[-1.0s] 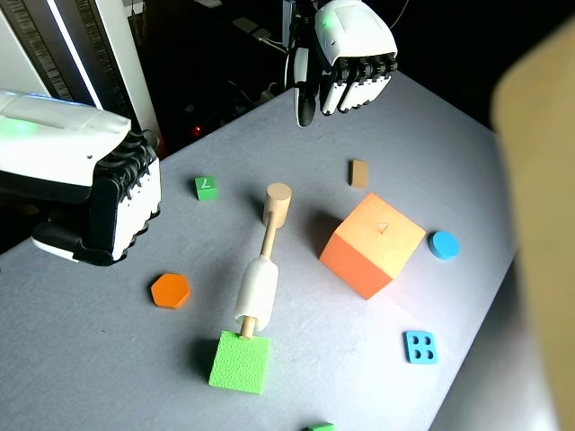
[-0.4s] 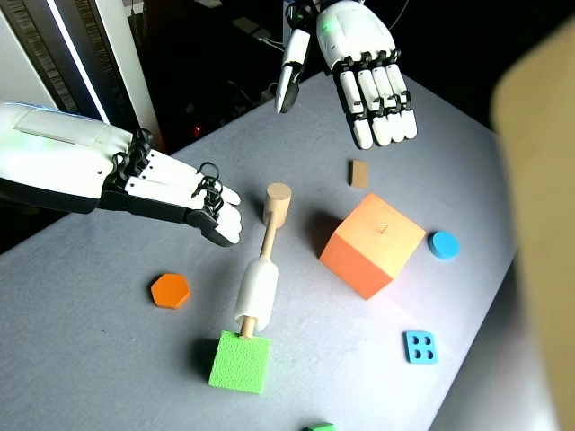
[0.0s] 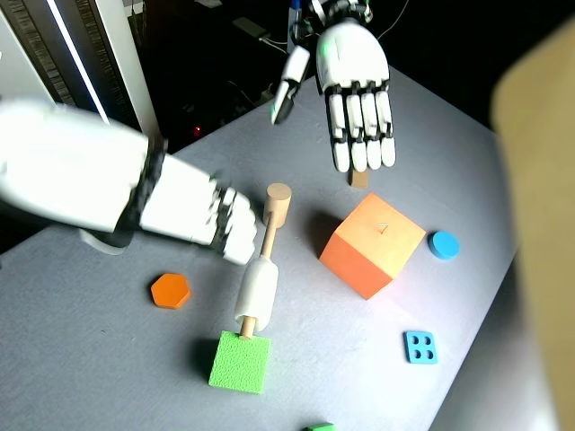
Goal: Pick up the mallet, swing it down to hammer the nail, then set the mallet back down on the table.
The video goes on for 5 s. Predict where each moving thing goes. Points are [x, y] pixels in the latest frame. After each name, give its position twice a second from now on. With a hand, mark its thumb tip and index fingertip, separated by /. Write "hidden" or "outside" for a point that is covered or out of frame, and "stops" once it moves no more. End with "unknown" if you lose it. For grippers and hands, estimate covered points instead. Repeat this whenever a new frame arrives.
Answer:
wooden mallet with white grip: [263, 263] [263, 263] [263, 263] [263, 263] [263, 263] [266, 263] [259, 258] [273, 254] [287, 250] [308, 254] [332, 261]
left robot hand: [117, 241]/[247, 211] [193, 238]/[277, 268] [241, 251]/[304, 265] [243, 255]/[306, 270] [246, 260]/[305, 278] [251, 265]/[289, 274] [254, 262]/[266, 265] [265, 261]/[282, 267] [276, 261]/[298, 269] [296, 262]/[315, 271] [319, 265]/[332, 274]
right robot hand: [275, 122]/[342, 170] [296, 150]/[361, 194] [293, 156]/[355, 201] [291, 159]/[351, 205] [295, 163]/[355, 207] [291, 167]/[350, 213] stops

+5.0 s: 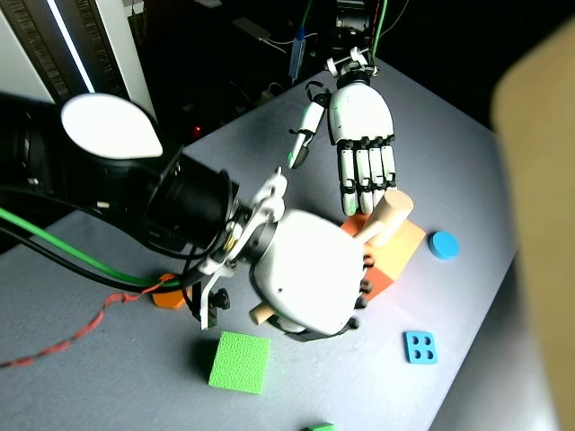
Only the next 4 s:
wooden mallet with white grip: [332, 261] [290, 253] [249, 246] [240, 228] [268, 221] [268, 227] [266, 241] stops
left robot hand: [319, 265]/[332, 274] [286, 253]/[295, 265] [252, 240]/[258, 255] [244, 220]/[249, 236] [268, 213]/[276, 226] [265, 220]/[283, 233] [256, 222]/[300, 247] [240, 207]/[280, 250] [210, 191]/[251, 261]
right robot hand: [291, 168]/[349, 215] [291, 168]/[349, 216] [290, 168]/[349, 217] [301, 167]/[366, 215] [292, 149]/[361, 203] [286, 144]/[356, 199] [282, 143]/[353, 198] stops

